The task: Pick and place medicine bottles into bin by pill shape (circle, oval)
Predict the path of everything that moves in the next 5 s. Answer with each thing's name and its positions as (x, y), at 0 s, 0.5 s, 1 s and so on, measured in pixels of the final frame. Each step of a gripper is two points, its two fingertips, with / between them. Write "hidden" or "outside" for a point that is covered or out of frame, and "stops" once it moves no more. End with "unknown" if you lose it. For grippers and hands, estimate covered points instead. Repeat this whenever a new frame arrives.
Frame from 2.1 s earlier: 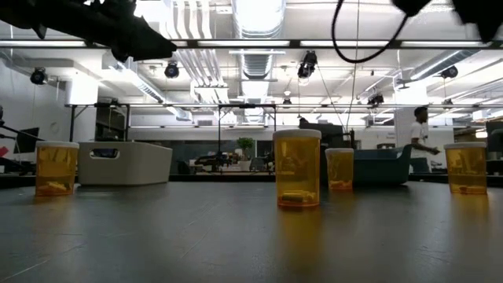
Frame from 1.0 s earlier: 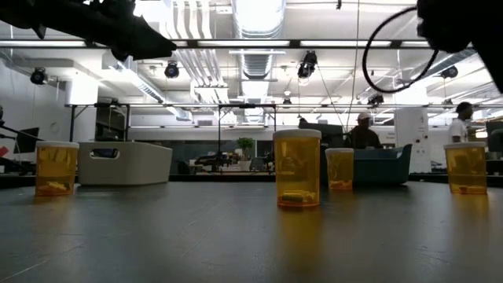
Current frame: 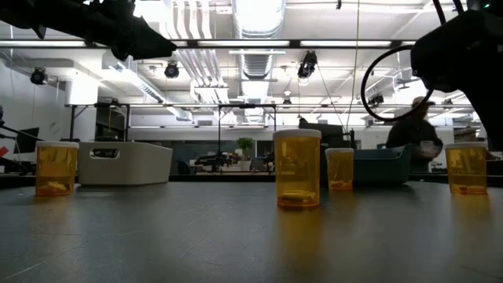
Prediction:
pink medicine bottle: hidden hidden hidden (460, 118) (369, 98) (352, 126) (350, 149) hidden hidden hidden hidden
right gripper: (501, 154)/(500, 151) (501, 136)/(493, 132) (501, 118)/(486, 113) (467, 102)/(448, 97) (379, 88)/(362, 86) (358, 117)/(346, 117) (355, 143)/(344, 143) (353, 152)/(341, 152) (350, 157)/(337, 157) (347, 156)/(333, 156) (341, 126)/(330, 125)

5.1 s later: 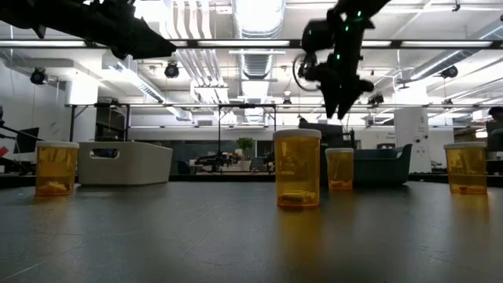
left gripper: (177, 47)/(172, 55) (177, 47)/(172, 55) (182, 53)/(177, 68) (187, 59)/(182, 80) (188, 65)/(178, 88) (180, 73)/(164, 95) (130, 88)/(112, 103) (81, 104)/(60, 112) (65, 128)/(45, 130) (70, 142)/(45, 142) (73, 155)/(45, 154)
right gripper: (340, 119)/(329, 119) (329, 85)/(319, 80) (325, 72)/(319, 65) (322, 58)/(318, 50) (325, 64)/(320, 56) (327, 68)/(322, 61) stops

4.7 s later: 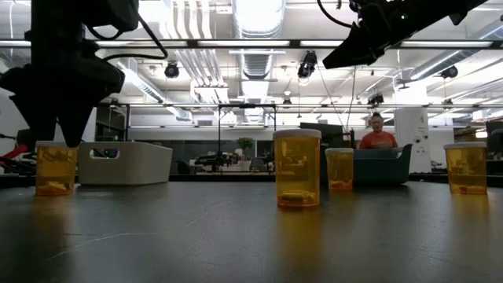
amber medicine bottle: (57, 168) (57, 168) (61, 163) (122, 131) (157, 115) (146, 121) (132, 130) (124, 138) hidden hidden hidden
left gripper: (72, 147)/(46, 147) (71, 156)/(46, 154) (74, 152)/(51, 149) (131, 120)/(111, 119) (164, 105)/(147, 105) (154, 114)/(138, 113) (140, 125)/(123, 122) (133, 136)/(116, 134) (137, 145)/(119, 143) (140, 155)/(122, 153) (142, 156)/(123, 154)

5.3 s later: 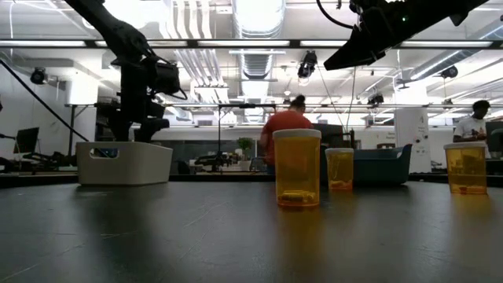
left gripper: (142, 154)/(123, 151) (162, 115)/(146, 117) outside outside outside outside (141, 72)/(132, 64) (106, 101)/(88, 83) (71, 118)/(47, 105) (103, 69)/(83, 47) outside

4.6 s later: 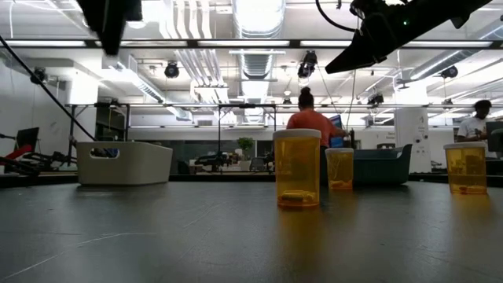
left gripper: (112, 56)/(94, 31) outside outside outside outside outside outside outside outside (0, 124)/(0, 118) (0, 120)/(0, 115)

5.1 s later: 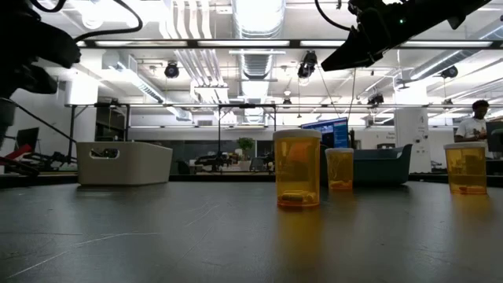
leafy plant in black pot: (2, 119) (14, 115) (26, 111) (30, 106) (43, 110) (57, 115) (63, 116) (64, 116) (64, 116) (64, 116) (60, 117)
left gripper: (0, 119)/(0, 115) (17, 123)/(13, 119) (34, 127)/(25, 123) (36, 126)/(27, 122) (33, 120)/(23, 117) (35, 115)/(23, 112) (38, 112)/(24, 108) (38, 112)/(24, 108) (38, 112)/(24, 108) (48, 110)/(32, 107) (60, 121)/(43, 118)
right gripper: (325, 71)/(321, 64) (325, 71)/(321, 64) (325, 71)/(321, 64) (325, 71)/(321, 64) (325, 71)/(321, 64) (315, 67)/(312, 58) (283, 61)/(280, 50) (217, 62)/(213, 53) (203, 71)/(200, 62) (231, 70)/(229, 64) (261, 73)/(258, 68)

